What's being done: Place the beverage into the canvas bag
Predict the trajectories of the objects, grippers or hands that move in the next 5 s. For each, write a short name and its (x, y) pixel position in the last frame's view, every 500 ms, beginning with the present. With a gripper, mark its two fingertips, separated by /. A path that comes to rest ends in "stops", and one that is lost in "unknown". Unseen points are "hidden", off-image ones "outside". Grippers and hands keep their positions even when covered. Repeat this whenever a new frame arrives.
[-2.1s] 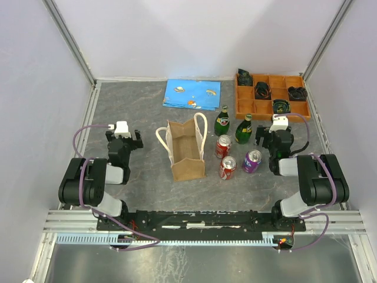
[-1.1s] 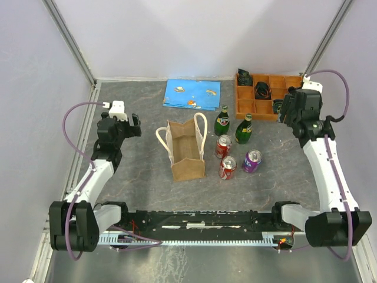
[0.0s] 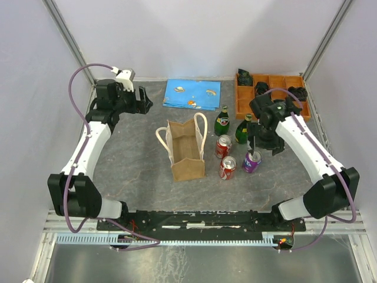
purple soda can: (252, 162) (252, 162) (253, 162) (254, 164) (245, 129) (201, 103) (178, 132) (181, 136) (181, 140) stops
robot's left gripper: (136, 101)/(152, 103) (136, 105)/(152, 107) (136, 107)/(152, 110) (136, 109)/(152, 111) (137, 110)/(152, 113) (137, 115)/(153, 117) (138, 119)/(153, 121) (139, 121)/(154, 123) (141, 123)/(155, 125) (141, 124)/(156, 127) (143, 126)/(158, 128)
robot's right gripper: (253, 154)/(272, 154) (245, 159)/(264, 160) (246, 160)/(262, 160) (249, 162)/(264, 163) (247, 123)/(264, 126) (191, 99)/(207, 98) (176, 130)/(190, 123) (175, 135)/(187, 127) (176, 141)/(187, 134) (175, 139)/(186, 132) (173, 139)/(184, 132)

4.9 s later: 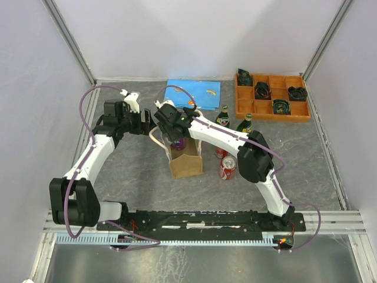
red cola can: (227, 168) (227, 168) (227, 168) (227, 168) (227, 168) (227, 168) (227, 168) (227, 168) (227, 164) (219, 125) (191, 115)
robot's left gripper: (143, 125)/(157, 127) (145, 127)/(159, 129) (146, 127)/(160, 130) (147, 127)/(161, 130) (148, 127)/(162, 130) (148, 129)/(162, 132) stops
robot's right gripper: (173, 139)/(185, 132) (173, 140)/(185, 133) (171, 141)/(187, 133) (172, 142)/(186, 135) (176, 111)/(195, 104) (229, 123)/(249, 121) (225, 158)/(244, 156) (219, 168)/(237, 165) (222, 168)/(237, 166) (216, 127)/(232, 125) (192, 110)/(208, 107)

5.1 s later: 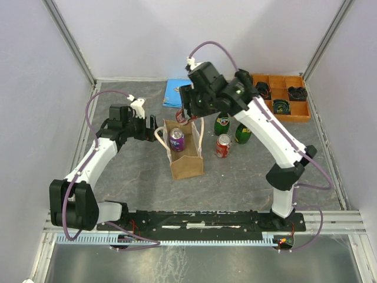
red cola can: (186, 114) (191, 136) (191, 144) stops
robot's right gripper: (185, 114)/(200, 111) (186, 135)/(200, 129) (186, 144)/(199, 137) (186, 147)/(199, 140) (186, 148)/(198, 141) (187, 148)/(200, 141) (186, 144)/(202, 136) (193, 99)/(213, 94) (219, 129)/(238, 125) (217, 143)/(234, 140) (218, 145)/(232, 142)

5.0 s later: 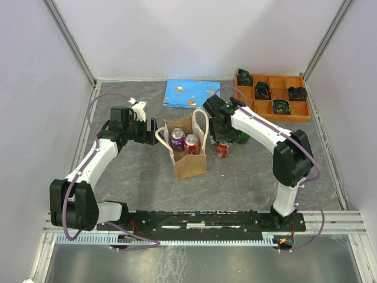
red cola can: (223, 146) (224, 144) (212, 107) (199, 120) (187, 139) (180, 153) (181, 155) stops
robot's left gripper: (149, 135)/(163, 138) (149, 135)/(163, 138) (149, 136)/(163, 139) (150, 136)/(163, 139) (149, 138)/(163, 141) (149, 139)/(163, 143) (149, 140)/(162, 143) (148, 143)/(162, 147) stops
robot's right gripper: (218, 145)/(232, 142) (219, 141)/(234, 139) (211, 102)/(227, 102) (182, 121)/(197, 115) (177, 146)/(190, 138) (175, 153)/(187, 144) (173, 153)/(184, 144) (174, 154)/(184, 144) (173, 154)/(184, 144) (173, 155)/(185, 144) (169, 152)/(181, 140)

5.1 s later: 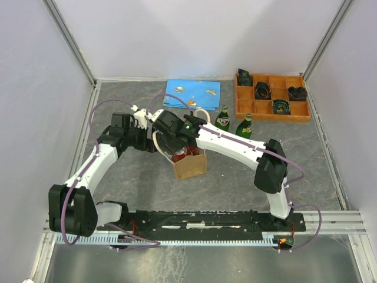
robot's left gripper: (149, 143)/(163, 147) (150, 141)/(163, 145) (151, 141)/(164, 145) (168, 118)/(181, 129) (208, 143)/(212, 162) (226, 143)/(229, 162) (232, 151)/(233, 158) (231, 146)/(231, 146) (210, 130)/(210, 130) (197, 123)/(197, 123) (188, 122)/(188, 122)
robot's right gripper: (169, 152)/(181, 140) (198, 104)/(214, 95) (194, 118)/(209, 110) (223, 113)/(242, 110) (261, 115)/(282, 118) (283, 124)/(305, 129) (289, 130)/(311, 136) (286, 135)/(308, 140) (276, 147)/(296, 151) (257, 152)/(274, 157) (238, 150)/(252, 156)

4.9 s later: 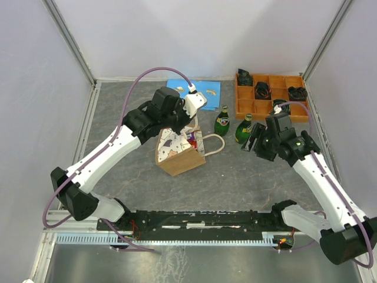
purple soda can: (187, 137) (187, 137) (186, 137) (186, 137) (186, 137) (185, 138) (185, 138) (186, 134) (187, 129) stops
robot's left gripper: (188, 121)/(188, 121) (186, 122)/(186, 122) (186, 122)/(186, 122) (186, 122)/(186, 122) (187, 123)/(187, 123) (186, 123)/(186, 123) (178, 122)/(178, 122) (163, 124)/(163, 124) (149, 128)/(149, 128) (147, 131)/(147, 131) (148, 122)/(161, 133)
robot's right gripper: (242, 148)/(256, 154) (224, 150)/(237, 157) (217, 147)/(229, 155) (211, 150)/(222, 157) (211, 152)/(216, 155) (211, 152)/(211, 152) (211, 148)/(211, 148) (215, 140)/(215, 140) (210, 135)/(210, 135) (209, 135)/(209, 135) (206, 136)/(221, 136)

